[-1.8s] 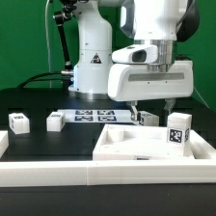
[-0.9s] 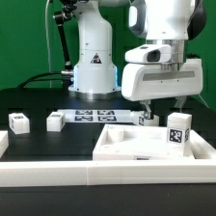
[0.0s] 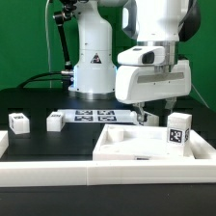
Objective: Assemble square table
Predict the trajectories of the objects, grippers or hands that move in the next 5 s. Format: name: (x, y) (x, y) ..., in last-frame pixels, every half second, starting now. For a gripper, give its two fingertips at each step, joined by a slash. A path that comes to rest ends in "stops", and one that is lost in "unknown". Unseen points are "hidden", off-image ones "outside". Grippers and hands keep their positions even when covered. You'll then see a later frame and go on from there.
white table leg: (146, 119) (146, 119) (146, 119) (146, 119) (146, 119) (146, 119) (146, 119) (146, 119) (146, 119) (145, 119) (141, 117)
white square tabletop: (144, 146) (144, 146) (144, 146) (144, 146) (144, 146) (144, 146) (144, 146) (146, 146) (148, 146) (150, 146) (150, 146)
white table leg: (179, 135) (179, 135) (179, 135) (179, 135) (179, 135) (179, 135) (179, 135) (182, 135) (184, 135) (187, 134) (187, 134)
gripper: (145, 121)/(165, 116) (150, 121)/(169, 117) (151, 121)/(171, 116) (151, 119)/(170, 112) (144, 116)/(163, 109) (138, 119)/(158, 112) (135, 120)/(155, 113) (133, 119)/(154, 113) (134, 120)/(155, 116) (136, 120)/(151, 117) (138, 120)/(147, 118)

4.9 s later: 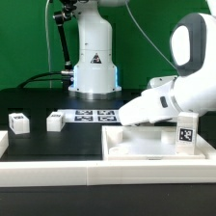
white table leg: (142, 118) (137, 109) (132, 99) (128, 90) (125, 88) (125, 89) (120, 91) (124, 96) (125, 98) (117, 99) (105, 99)
gripper: (138, 120)/(148, 117) (136, 111)/(145, 109) (129, 97)/(139, 95) (122, 87)/(133, 85) (119, 85)/(130, 83) (117, 83)/(129, 82) (112, 85)/(124, 84) (117, 91)/(132, 90) (117, 92)/(131, 91) (112, 93)/(127, 92) (96, 89)/(112, 90)

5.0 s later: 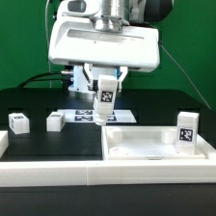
white table leg: (105, 99) (108, 99) (109, 101) (113, 106) (119, 110) (116, 112) (114, 114) (116, 120) (120, 124) (122, 128) (122, 133)
gripper: (96, 89)/(112, 90) (89, 92)/(106, 93) (98, 91)/(115, 91) (98, 97)/(115, 97) (108, 100)/(125, 101) (104, 104)/(122, 104) (103, 105)/(121, 105) (103, 111)/(121, 111) (110, 115)/(127, 115) (111, 119)/(128, 119) (111, 124)/(129, 124)

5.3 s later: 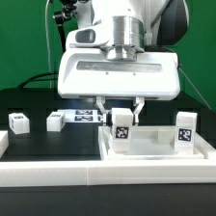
gripper: (110, 125)/(128, 125) (100, 125)/(137, 125) (98, 122)/(137, 123) (96, 116)/(136, 117) (106, 120)/(145, 117) (96, 121)/(136, 116) (99, 120)/(132, 117) (107, 119)/(125, 118) (106, 119)/(124, 118) (113, 118)/(126, 118) (116, 117)/(125, 119)

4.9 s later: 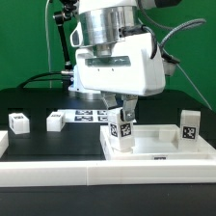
gripper: (115, 117)/(125, 119) (112, 116)/(131, 120) (111, 119)/(146, 119) (107, 121)/(147, 118) (104, 122)/(142, 117) (114, 121)/(131, 118) (113, 120)/(131, 118) (114, 119)/(129, 119) (116, 119)/(128, 119) (114, 119)/(132, 120) (109, 122)/(146, 121)

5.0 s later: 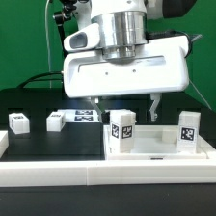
gripper: (109, 122)/(146, 121) (105, 123)/(144, 120) (101, 124)/(137, 119) (110, 123)/(127, 121) (110, 122)/(128, 121) (114, 122)/(130, 122) (119, 121)/(129, 122) (120, 120)/(130, 122) (112, 121)/(144, 123) (108, 122)/(147, 121) (102, 123)/(141, 120)

